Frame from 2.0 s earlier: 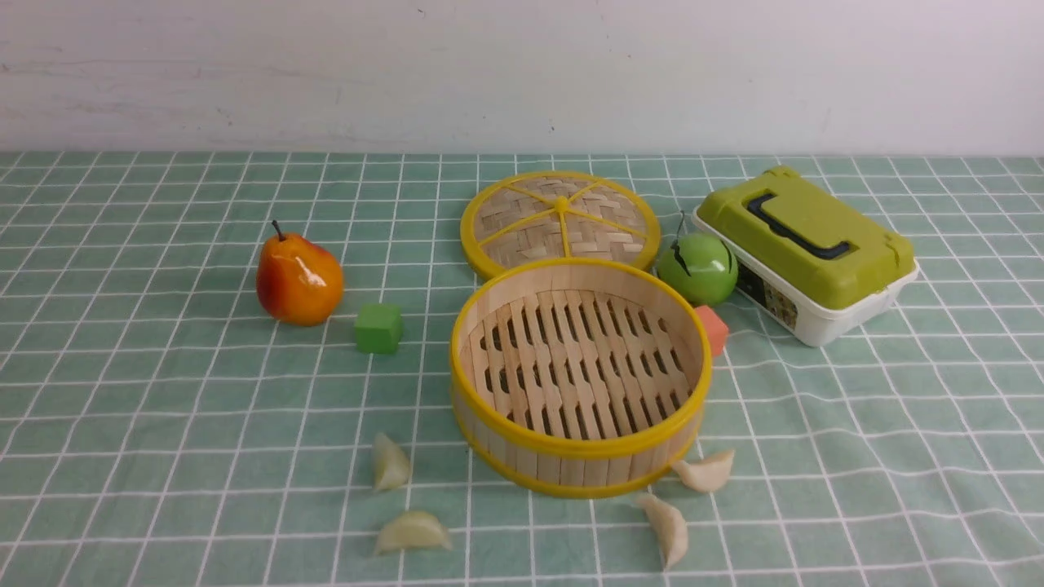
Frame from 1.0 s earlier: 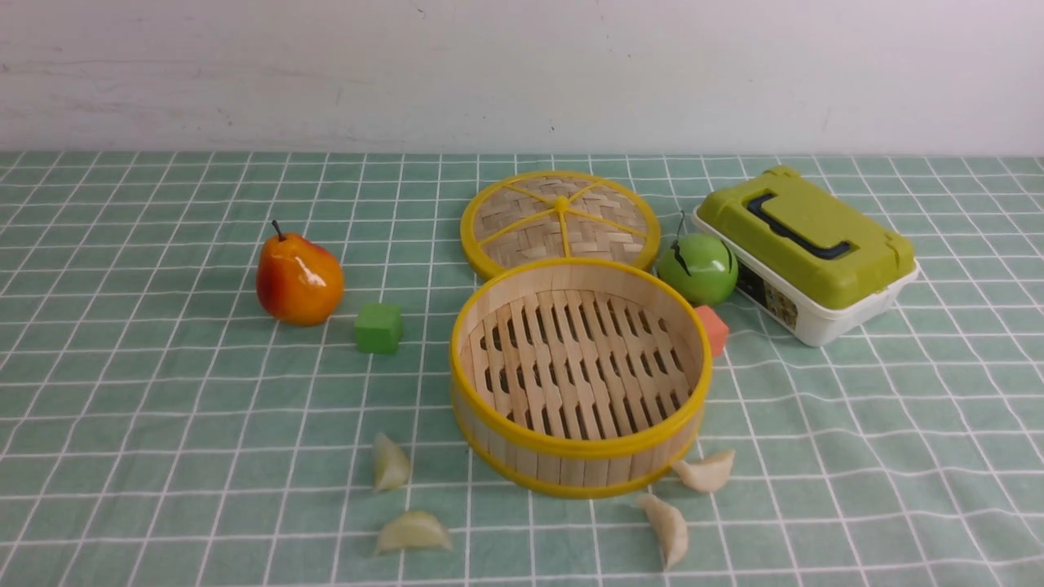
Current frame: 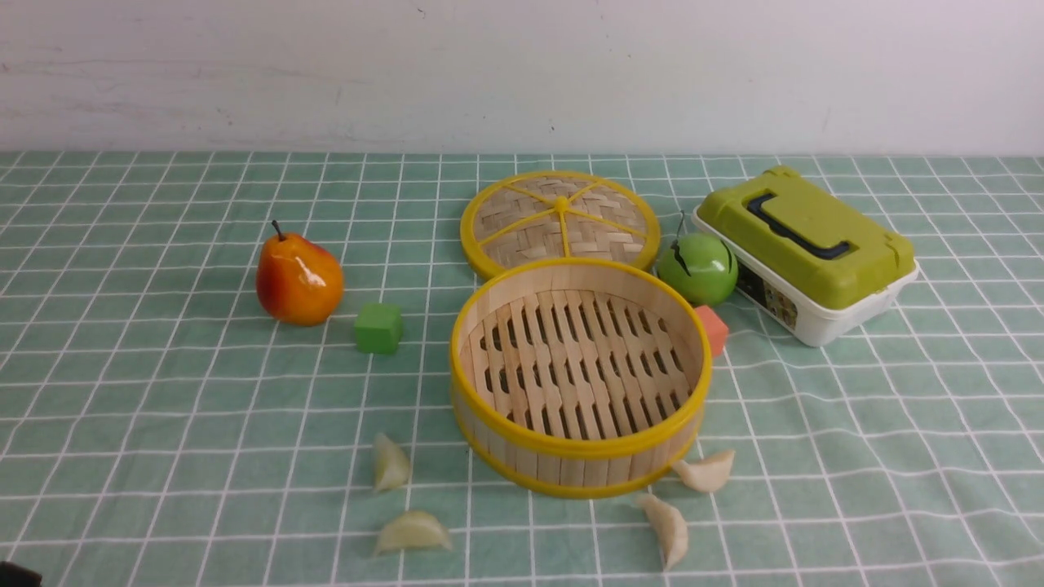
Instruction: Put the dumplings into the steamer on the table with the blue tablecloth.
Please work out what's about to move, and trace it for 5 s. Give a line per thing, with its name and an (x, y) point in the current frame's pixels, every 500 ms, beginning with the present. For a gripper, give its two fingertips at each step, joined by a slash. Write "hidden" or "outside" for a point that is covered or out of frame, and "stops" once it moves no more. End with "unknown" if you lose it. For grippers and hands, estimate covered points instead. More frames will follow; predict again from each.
pale green dumpling: (390, 463) (390, 463) (390, 463) (390, 463) (390, 463) (409, 395) (600, 316) (606, 324) (613, 333) stops
robot's left gripper: outside/(24, 585) (57, 580)/(47, 563) (37, 525)/(37, 525) (227, 475)/(261, 480) (352, 454)/(428, 460) (404, 412)/(437, 413) (599, 320)/(630, 324) (576, 338)/(635, 348) (478, 233)/(559, 270) (396, 483)/(426, 559) (415, 544)/(434, 580)
robot's right gripper: outside outside outside (859, 530)/(860, 529) (876, 522)/(878, 520) (883, 521)/(886, 518) (944, 540)/(948, 535) outside (1037, 505)/outside (1023, 503)/(1032, 494) (1022, 506)/(1033, 495)

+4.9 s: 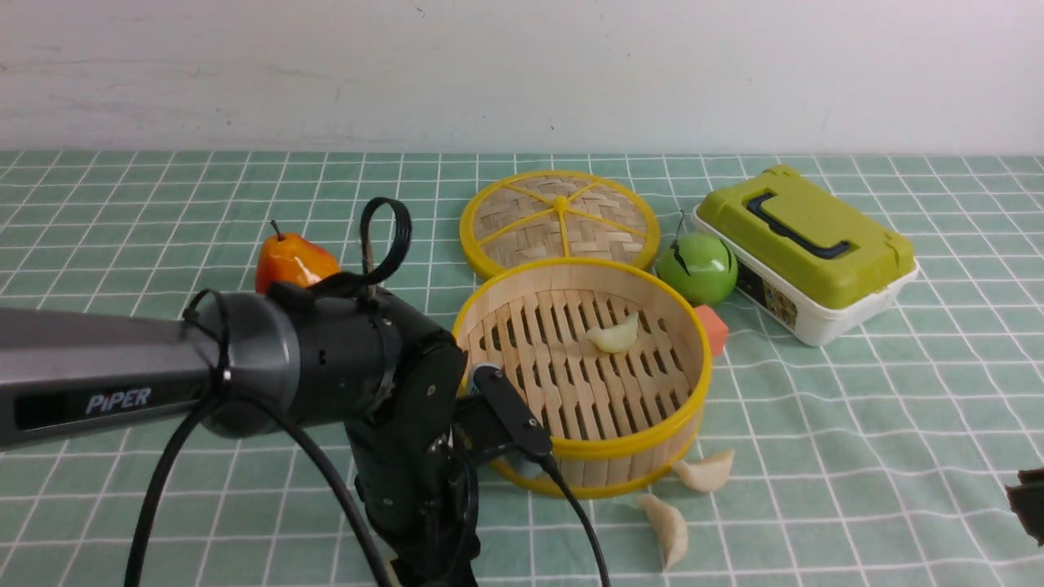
pale green dumpling: hidden hidden (542, 339) (535, 362) stops
white dumpling: (666, 528) (666, 528) (666, 528) (666, 528) (666, 528) (663, 507) (647, 401) (583, 406) (564, 413) stops
white dumpling: (705, 473) (705, 473) (705, 473) (705, 473) (705, 473) hidden (705, 473) (705, 473) (705, 473) (704, 451) (704, 424)
robot's left gripper: (412, 533)/(437, 585) (475, 355)/(511, 376) (537, 338)/(572, 344) (484, 259)/(539, 273) (308, 274)/(308, 274) (189, 490)/(189, 490) (190, 488)/(190, 488) (200, 473)/(200, 473) (197, 478)/(198, 478) (204, 485)/(205, 486) (214, 515)/(218, 516)
robot's right gripper: (1022, 505)/(1032, 495) (1018, 499)/(1031, 486) (1019, 506)/(1033, 492) (935, 498)/(950, 484) (682, 533)/(723, 498) (629, 545)/(682, 511) (653, 430)/(676, 415) (558, 410)/(580, 397) (632, 411)/(681, 365) (700, 514)/(718, 456) (681, 484)/(689, 462)

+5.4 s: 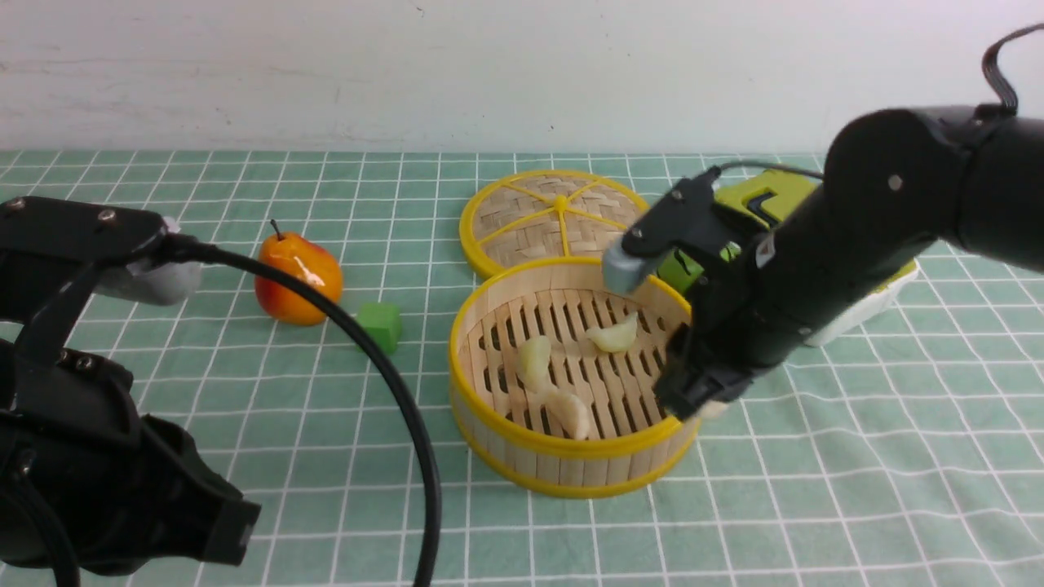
white dumpling: (703, 403) (613, 372) (598, 391) stops
robot's left gripper: (215, 511)/(221, 513) (212, 502)/(218, 504) (103, 529)/(110, 532) (73, 551)/(80, 554) (70, 572)/(78, 575) (68, 571)/(79, 576) (68, 571)/(79, 576) (66, 571)/(80, 577) (65, 572)/(81, 578) (64, 573)/(82, 580) (55, 517)/(55, 517)
robot's right gripper: (668, 403)/(682, 385) (577, 383)/(597, 373) (609, 295)/(644, 278) (783, 280)/(790, 277) (966, 247)/(967, 247) (977, 259)/(978, 259) outside outside outside stops

